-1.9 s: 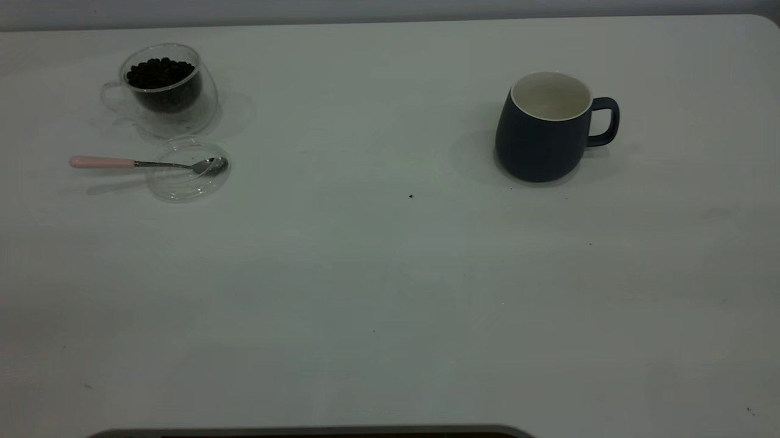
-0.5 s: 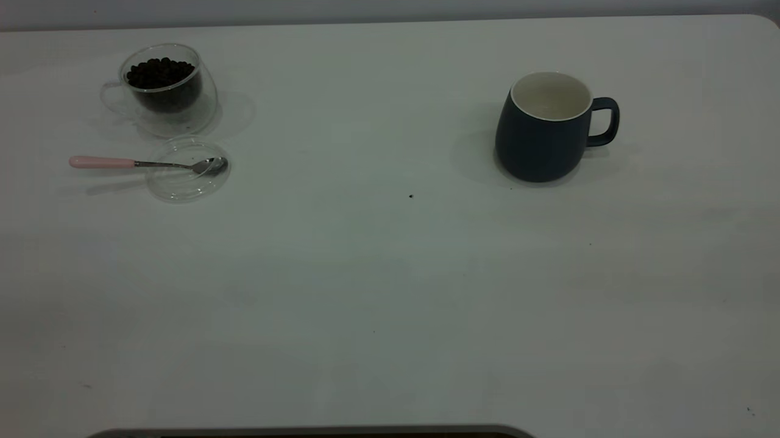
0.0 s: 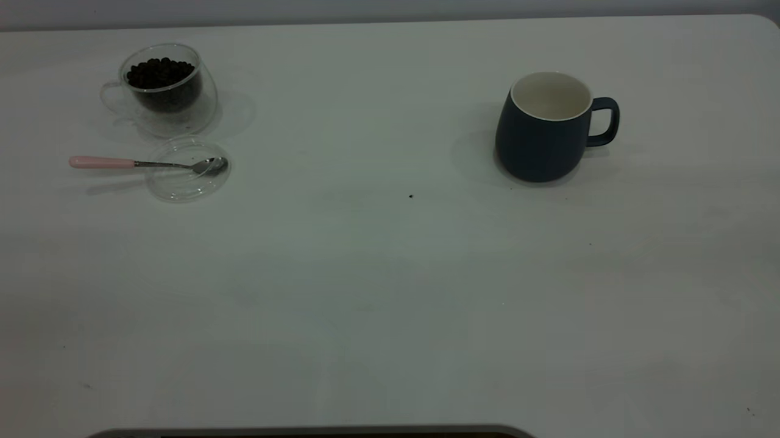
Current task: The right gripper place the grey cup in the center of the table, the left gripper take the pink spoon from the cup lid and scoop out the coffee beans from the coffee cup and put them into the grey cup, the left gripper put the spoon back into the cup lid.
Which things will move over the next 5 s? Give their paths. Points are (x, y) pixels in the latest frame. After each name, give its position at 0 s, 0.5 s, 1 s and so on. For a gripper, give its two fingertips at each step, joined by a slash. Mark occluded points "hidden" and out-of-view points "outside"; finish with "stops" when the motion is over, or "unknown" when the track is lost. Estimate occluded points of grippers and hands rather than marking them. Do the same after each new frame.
dark grey mug: (548, 127) (548, 127) (548, 127) (548, 127) (548, 127) (537, 125) (470, 130) (462, 128) (462, 128) (457, 126) (438, 119)
robot's right gripper: outside outside outside (722, 98)/(743, 45) (624, 124)/(630, 72) (589, 132)/(594, 83) (502, 135)/(507, 84) (438, 134)/(450, 84) (518, 108)/(536, 63) (494, 128)/(513, 85) (413, 124)/(430, 77)

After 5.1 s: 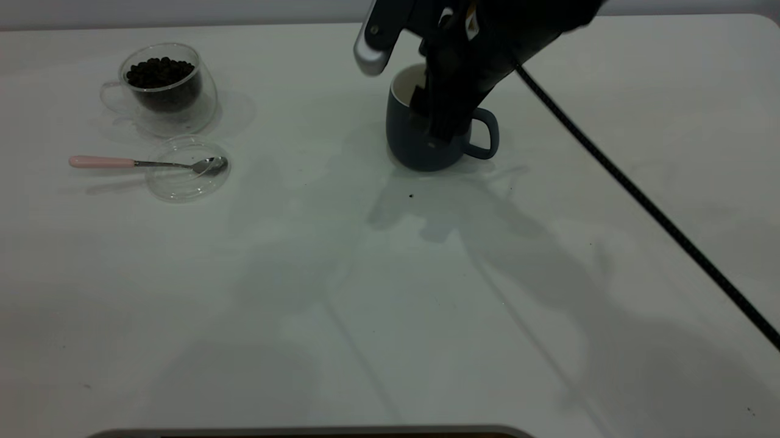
robot's right gripper: (416, 122)/(433, 76) outside outside outside outside outside outside stops

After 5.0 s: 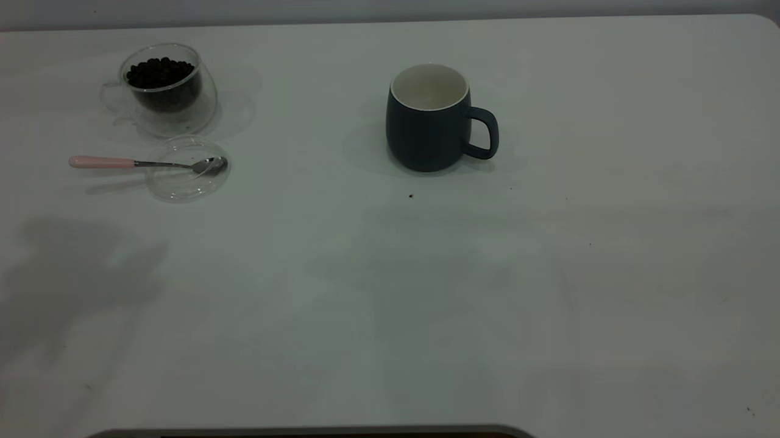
pink-handled spoon: (149, 164) (149, 164) (149, 164) (149, 164) (149, 164) (149, 164) (149, 164) (149, 164) (148, 159) (145, 131) (123, 126)
clear glass lid: (188, 169) (188, 169) (188, 169) (188, 169) (188, 169) (188, 169) (188, 169) (188, 169) (190, 168) (205, 163) (189, 164)
robot's left gripper: outside outside outside outside (20, 193)/(34, 162) (38, 168)/(50, 141) (63, 177)/(73, 147) (89, 175)/(99, 146) (98, 169)/(107, 142) (95, 130)/(96, 123) (63, 131)/(66, 124)

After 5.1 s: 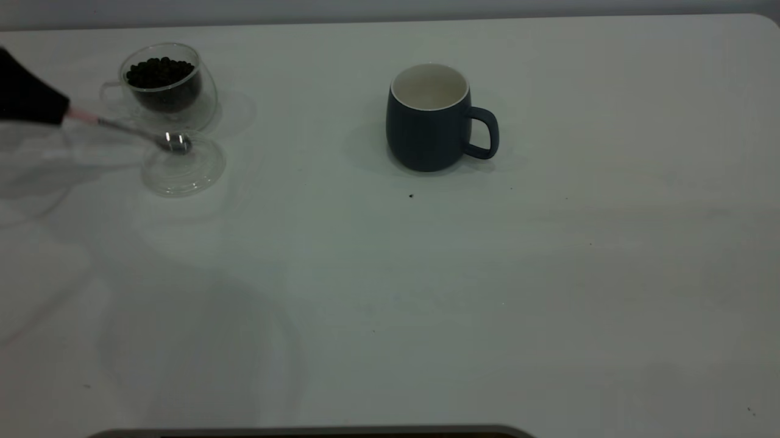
pink-handled spoon: (117, 127) (84, 36) (69, 33) (89, 29) (115, 43) (112, 59) (96, 66) (85, 63) (94, 73) stops
robot's left gripper: (59, 110)/(62, 103) (17, 11)/(20, 3) outside (31, 8)/(35, 6) (68, 28)/(73, 27) (60, 48)/(65, 44) (47, 53)/(53, 46) (32, 50)/(37, 42) (39, 70)/(41, 62) (37, 77)/(38, 68) (45, 79)/(45, 70)

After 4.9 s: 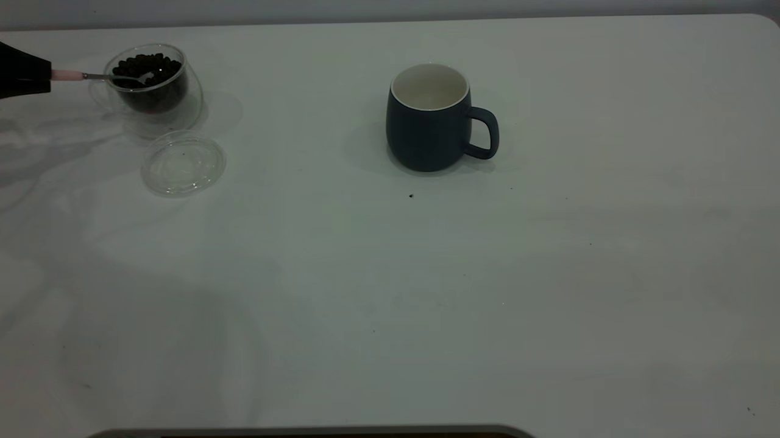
pink-handled spoon: (99, 77) (97, 73) (95, 69) (92, 65) (89, 59) (97, 51) (157, 32) (216, 17) (272, 16) (327, 26) (358, 52)
spoonful of coffee beans: (158, 77) (157, 72) (156, 68) (154, 64) (152, 59) (161, 54) (220, 37) (279, 24) (336, 24) (390, 37) (420, 65)
robot's left gripper: (45, 79)/(45, 70) (41, 74)/(42, 65) (41, 74)/(42, 65) (36, 63)/(36, 53) (35, 63)/(36, 53) (22, 44)/(22, 34) (74, 25)/(75, 15) (174, 14)/(175, 4) (227, 10)/outside (279, 18)/(282, 8) (311, 51)/(314, 42)

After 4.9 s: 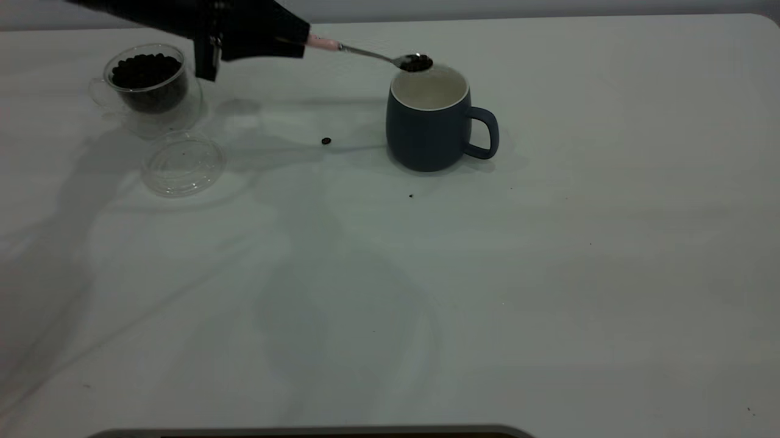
pink-handled spoon: (355, 50) (370, 60) (370, 60) hidden hidden (80, 18) (48, 113) (79, 143) (107, 153) (132, 167) (142, 167)
spoonful of coffee beans: (417, 63) (431, 71) hidden hidden hidden hidden hidden hidden hidden hidden hidden
robot's left gripper: (305, 44)/(308, 34) (322, 55)/(325, 48) (325, 53)/(327, 53) outside outside outside outside (12, 155)/(13, 144) (48, 157)/(50, 148) (78, 172)/(80, 163) (105, 175)/(107, 165)

